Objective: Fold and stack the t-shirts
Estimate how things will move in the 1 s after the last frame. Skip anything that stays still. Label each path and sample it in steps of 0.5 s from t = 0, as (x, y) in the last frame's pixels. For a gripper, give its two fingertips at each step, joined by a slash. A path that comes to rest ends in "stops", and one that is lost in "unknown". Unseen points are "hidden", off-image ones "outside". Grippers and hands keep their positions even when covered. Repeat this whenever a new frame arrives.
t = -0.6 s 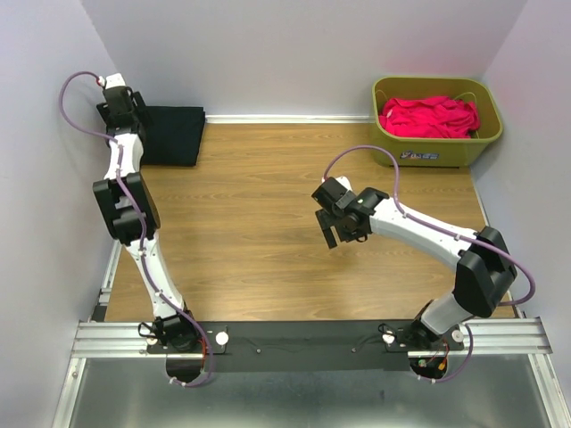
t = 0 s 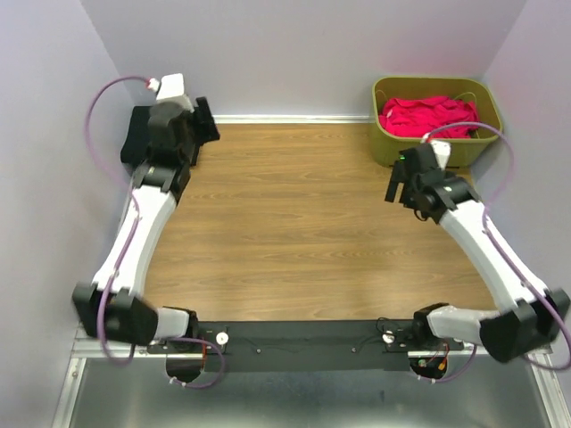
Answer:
robot's left gripper: (182, 123)/(210, 118) (110, 192)/(145, 176) (126, 200)/(160, 187)
robot's right gripper: (396, 195)/(427, 203) (452, 191)/(486, 206) (453, 195)/(487, 209)

